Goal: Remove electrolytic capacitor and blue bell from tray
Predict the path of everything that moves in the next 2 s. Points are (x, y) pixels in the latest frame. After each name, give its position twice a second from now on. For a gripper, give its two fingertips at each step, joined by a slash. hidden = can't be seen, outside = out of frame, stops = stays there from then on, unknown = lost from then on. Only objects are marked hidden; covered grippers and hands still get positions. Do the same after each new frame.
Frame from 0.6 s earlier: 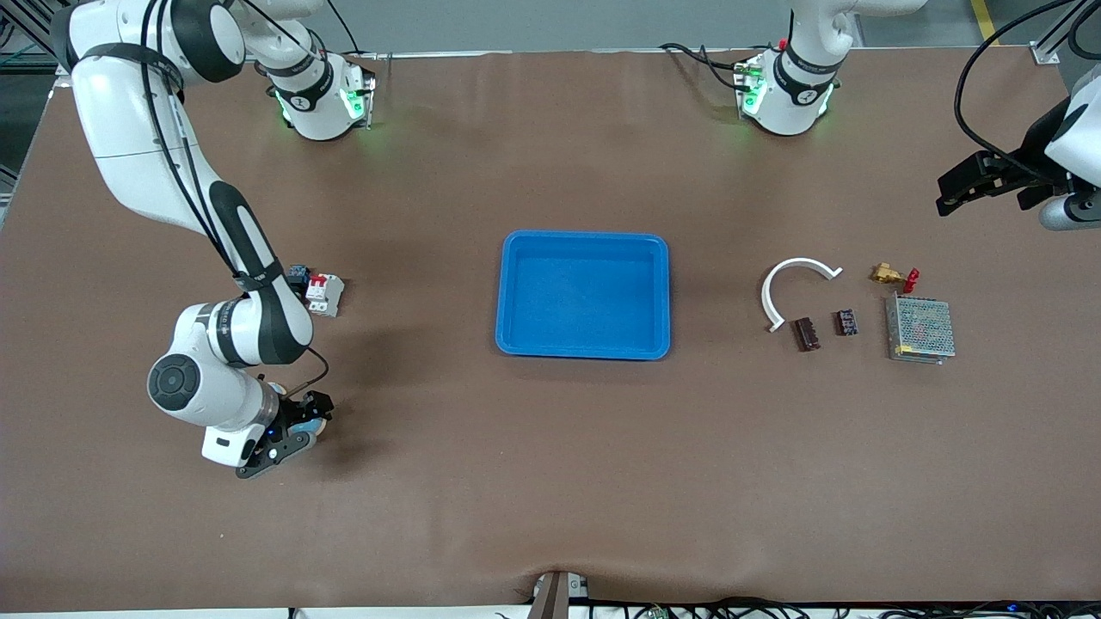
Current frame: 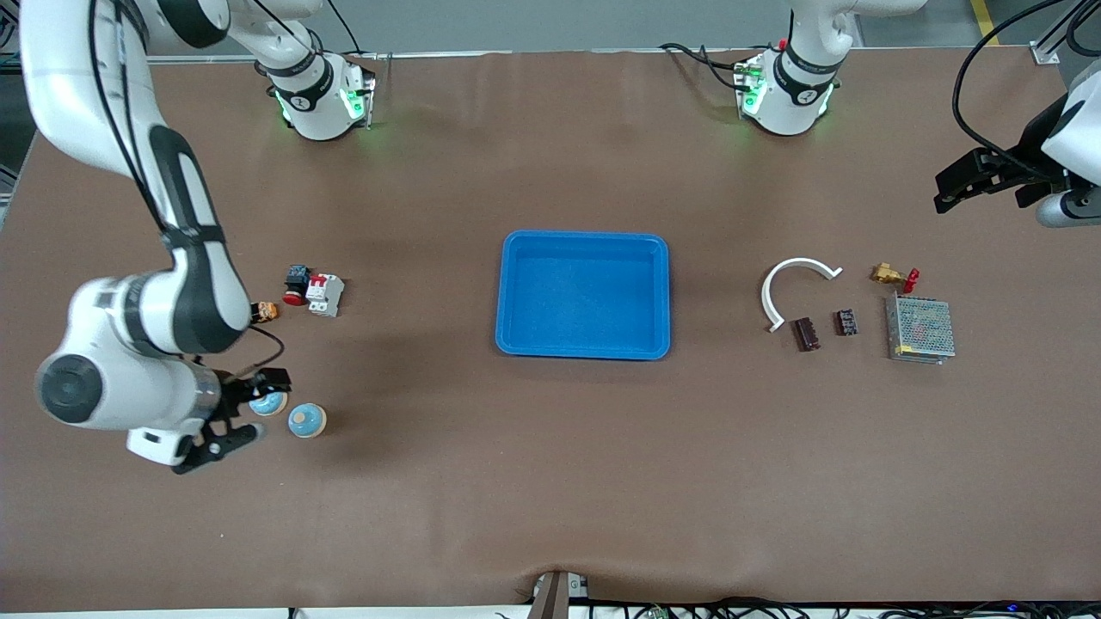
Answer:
robot's left gripper: (941, 207)/(1016, 201) (941, 207)/(1017, 201) (949, 211)/(1027, 205) (972, 212)/(1050, 203) (953, 200)/(1031, 194)
robot's right gripper: (240, 411)/(287, 388) (158, 337)/(217, 320) (95, 244)/(163, 236) (114, 229)/(179, 222) (104, 224)/(169, 220)

